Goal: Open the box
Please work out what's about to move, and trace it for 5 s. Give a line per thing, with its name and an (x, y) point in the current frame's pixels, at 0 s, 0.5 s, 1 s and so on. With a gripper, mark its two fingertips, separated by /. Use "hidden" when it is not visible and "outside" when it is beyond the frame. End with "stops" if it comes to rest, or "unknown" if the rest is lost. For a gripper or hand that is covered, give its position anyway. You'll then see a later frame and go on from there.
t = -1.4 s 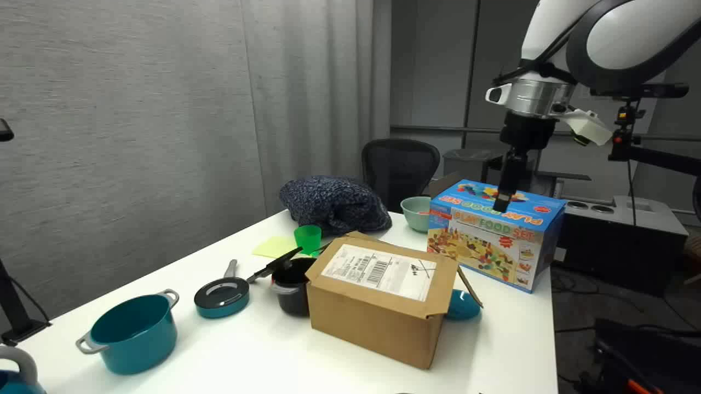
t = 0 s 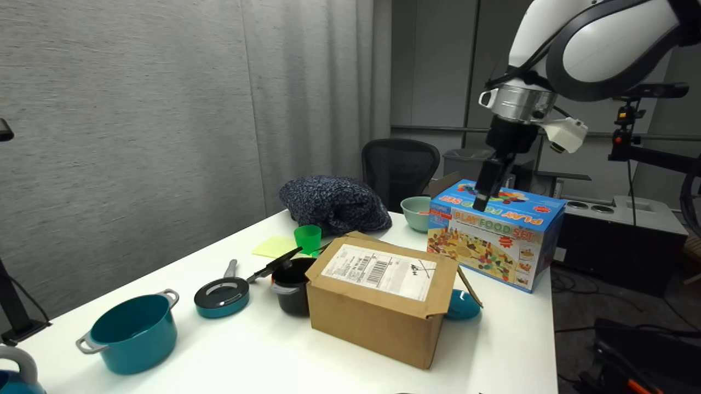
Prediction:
brown cardboard box: (382, 299) (382, 299) (382, 299) (382, 299) (382, 298) (382, 296) (382, 295) (382, 287) (382, 280) (380, 274) (377, 270)
gripper: (493, 194)/(481, 209) (469, 204)/(454, 219) (445, 210)/(429, 226) (438, 225)/(417, 241) (429, 239)/(416, 250) (410, 251)/(409, 252) (395, 244)/(395, 244) (389, 222)/(389, 222) (388, 217)/(388, 217) (375, 205)/(375, 205) (365, 214)/(365, 214)

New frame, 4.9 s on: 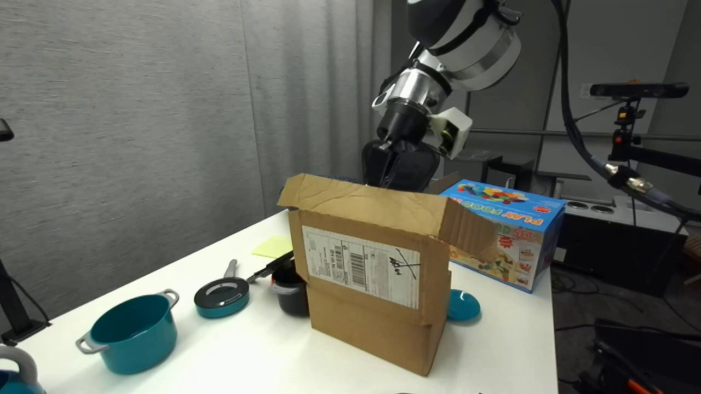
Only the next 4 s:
brown cardboard box: (378, 269) (375, 274) (372, 279) (371, 280) (367, 303) (352, 320) stops
gripper: (364, 210)/(364, 210) (363, 234)/(363, 234) (358, 256)/(358, 257) (348, 269)/(348, 269) (330, 292)/(330, 292) (340, 315)/(340, 315) (362, 282)/(362, 283) (374, 197)/(374, 197) (385, 167)/(382, 173)

